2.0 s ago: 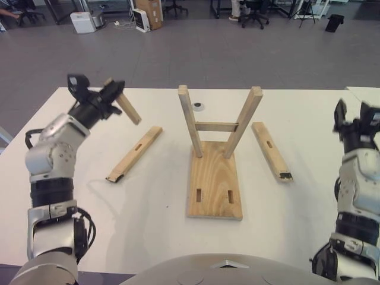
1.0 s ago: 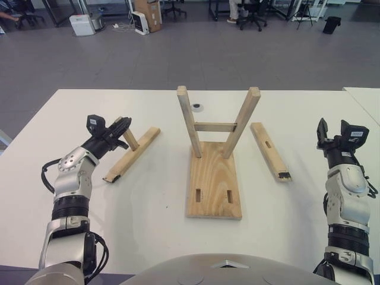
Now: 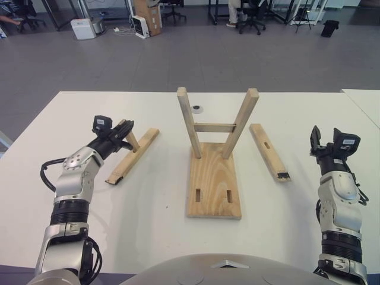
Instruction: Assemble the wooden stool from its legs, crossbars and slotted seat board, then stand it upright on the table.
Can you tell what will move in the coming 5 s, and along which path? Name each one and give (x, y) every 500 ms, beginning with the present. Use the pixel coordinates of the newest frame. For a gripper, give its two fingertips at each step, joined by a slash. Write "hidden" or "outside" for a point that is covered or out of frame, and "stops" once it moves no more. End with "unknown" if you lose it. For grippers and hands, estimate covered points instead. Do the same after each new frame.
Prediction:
short wooden crossbar: (130, 135) (131, 135) (133, 135) (133, 134) (132, 134) (140, 123) (140, 9) (211, 15) (218, 25) (219, 105) (218, 163)
slotted wooden leg: (134, 156) (135, 156) (135, 156) (136, 154) (137, 154) (145, 142) (164, 28) (243, 43) (261, 53) (260, 118) (257, 164)
left gripper: (128, 121)/(134, 122) (128, 120)/(136, 122) (133, 133)/(146, 136) (133, 140)/(151, 148) (129, 152)/(147, 162) (134, 146)/(146, 152) (142, 49)/(155, 54) (203, 68)/(210, 75) (213, 80)/(218, 88) (178, 132)/(185, 143) (156, 169)/(163, 183)
right gripper: (315, 125)/(335, 128) (311, 124)/(330, 126) (308, 128)/(328, 130) (308, 138)/(327, 142) (307, 142)/(326, 146) (316, 126)/(335, 132) (327, 65)/(347, 68) (293, 0)/(283, 9) (300, 7)/(287, 18) (277, 89)/(271, 84) (257, 148)/(256, 134)

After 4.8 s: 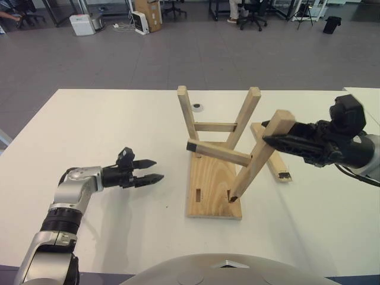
short wooden crossbar: (219, 153) (216, 163) (215, 160) (217, 155) (219, 149) (218, 149) (217, 153) (216, 158) (216, 162) stops
slotted wooden leg: (259, 156) (254, 164) (253, 160) (254, 155) (255, 150) (253, 149) (252, 152) (252, 155) (251, 158) stops
wooden seat board with two legs and crossbar: (216, 160) (216, 160) (216, 157) (218, 152) (219, 151) (219, 151) (219, 151) (219, 151) (218, 151) (215, 151) (214, 148)
left gripper: (157, 163)/(164, 176) (158, 168)/(166, 182) (163, 168)/(170, 181) (166, 168)/(173, 181) (167, 168)/(174, 182) (169, 169)/(176, 184) (171, 171)/(178, 185) (173, 173)/(180, 187) (176, 175)/(183, 190) (181, 178)/(188, 195) (181, 174)/(190, 191)
right gripper: (262, 138)/(261, 123) (254, 149)/(253, 135) (252, 146)/(250, 131) (253, 141)/(251, 127) (255, 134)/(254, 121) (253, 132)/(251, 120) (251, 139)/(249, 125) (251, 147)/(248, 131) (251, 154)/(248, 137) (250, 158)/(247, 141) (254, 161)/(256, 147)

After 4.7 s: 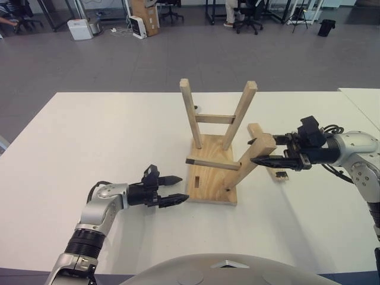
short wooden crossbar: (213, 163) (214, 159) (216, 155) stops
slotted wooden leg: (249, 162) (250, 157) (250, 153) (251, 153) stops
slotted wooden leg: (268, 151) (267, 151) (267, 151) (280, 96) (294, 41) (235, 47) (227, 54) (199, 32) (161, 107) (169, 143) (178, 148)
left gripper: (183, 179)/(189, 197) (180, 171)/(190, 187) (178, 162)/(191, 177) (172, 104)/(184, 116) (166, 45)/(177, 55) (193, 9)/(203, 12) (191, 0)/(202, 0) (135, 0)/(148, 0) (147, 86)/(150, 96) (168, 125)/(168, 139) (177, 131)/(177, 146)
right gripper: (250, 160)/(247, 142) (256, 162)/(262, 151) (263, 164)/(277, 159) (274, 114)/(291, 109) (286, 65)/(306, 60) (242, 80)/(257, 67) (239, 90)/(251, 75) (276, 47)/(288, 40) (275, 132)/(288, 131) (263, 160)/(277, 159) (256, 163)/(269, 162)

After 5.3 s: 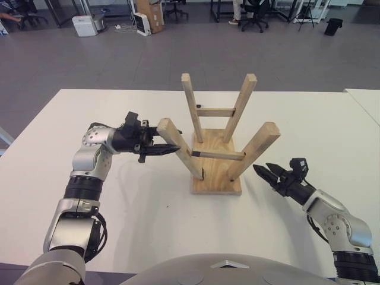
short wooden crossbar: (218, 154) (226, 163) (232, 163) (235, 162) (237, 162) (239, 162) (231, 152) (224, 147) (227, 147) (231, 147) (234, 147)
slotted wooden leg: (254, 151) (264, 161) (270, 161) (272, 160) (273, 159) (274, 158) (264, 148) (256, 142) (259, 141) (263, 139) (265, 137)
slotted wooden leg: (181, 149) (191, 156) (199, 156) (202, 157) (204, 158) (206, 158) (200, 150) (193, 144) (196, 144) (200, 145) (203, 145)
wooden seat board with two legs and crossbar: (217, 144) (224, 148) (228, 149) (229, 148) (230, 147) (230, 147) (224, 141) (219, 138) stops
left gripper: (182, 132)/(181, 147) (196, 141)/(195, 159) (204, 142)/(204, 159) (202, 152)/(205, 170) (199, 165)/(204, 184) (195, 177)/(203, 198) (196, 179)/(204, 200) (194, 179)/(205, 199) (195, 150)/(209, 167) (200, 101)/(217, 115) (202, 65)/(222, 78)
right gripper: (253, 164)/(265, 163) (246, 173)/(259, 168) (246, 173)/(260, 168) (255, 161)/(268, 155) (266, 146)/(278, 138) (277, 131)/(288, 122) (262, 111)/(278, 104) (226, 113)/(247, 98) (229, 104)/(252, 88) (261, 77)/(285, 70) (282, 61)/(307, 60)

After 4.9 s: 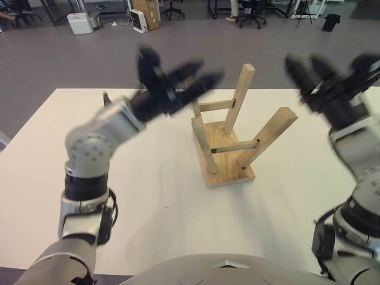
short wooden crossbar: (235, 147) (228, 148) (221, 150) (214, 157) (211, 159) (218, 154) (229, 146) (240, 138) (242, 137) (242, 139) (227, 148)
slotted wooden leg: (267, 138) (259, 136) (249, 135) (234, 138) (229, 139) (235, 142) (244, 147) (252, 152) (254, 153) (256, 156) (239, 169)
slotted wooden leg: (204, 145) (197, 146) (192, 151) (193, 169) (194, 176) (191, 171) (184, 162) (177, 154) (175, 152) (175, 159) (157, 170)
wooden seat board with two legs and crossbar: (222, 136) (215, 137) (206, 140) (185, 150) (178, 154) (185, 152) (196, 149) (208, 147) (210, 146) (209, 150) (197, 158)
left gripper: (203, 62)/(224, 73) (199, 79)/(216, 95) (198, 95)/(213, 115) (209, 109)/(229, 125) (146, 46)/(172, 52) (112, 33)/(138, 37) (130, 89)/(151, 96) (148, 144)/(163, 156) (156, 158)/(168, 173) (157, 163)/(168, 180) (161, 150)/(161, 170)
right gripper: (286, 56)/(312, 55) (267, 80)/(287, 79) (248, 99)/(264, 99) (229, 95)/(244, 97) (236, 88)/(249, 90) (246, 104)/(259, 103) (247, 136)/(262, 133) (249, 168)/(265, 162) (248, 170)/(265, 163) (250, 175)/(264, 166) (240, 170)/(256, 151)

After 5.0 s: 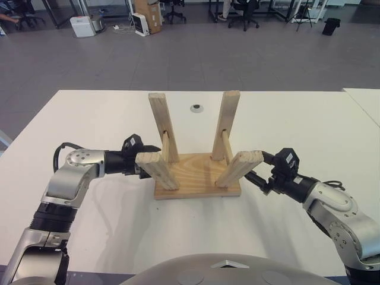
short wooden crossbar: (227, 148) (227, 148) (230, 143) (234, 139) (236, 138) (232, 143) (231, 144) (231, 145) (232, 145) (232, 145) hidden
slotted wooden leg: (239, 169) (239, 169) (234, 166) (244, 135) (248, 118) (244, 122) (242, 123) (243, 124) (243, 125) (243, 125) hidden
slotted wooden leg: (157, 170) (159, 170) (152, 160) (177, 130) (189, 115) (183, 122) (181, 125) (183, 122) (184, 121) (184, 121) hidden
wooden seat board with two legs and crossbar: (197, 158) (197, 158) (201, 154) (211, 154) (216, 156) (214, 162) (213, 164) (212, 163) (212, 162) (212, 163) (222, 147)
left gripper: (161, 150)/(161, 170) (148, 169)/(155, 189) (148, 160)/(158, 180) (153, 145)/(165, 164) (159, 142)/(170, 161) (165, 156)/(172, 177) (170, 165)/(176, 185) (172, 170)/(176, 182) (172, 171)/(176, 180) (172, 171)/(176, 181) (166, 151)/(170, 156)
right gripper: (240, 170)/(256, 151) (245, 185)/(260, 172) (245, 188)/(258, 173) (259, 173)/(274, 159) (264, 169)/(279, 154) (255, 181)/(265, 164) (251, 187)/(259, 169) (244, 187)/(253, 176) (242, 187)/(251, 178) (242, 188)/(251, 179) (262, 174)/(270, 167)

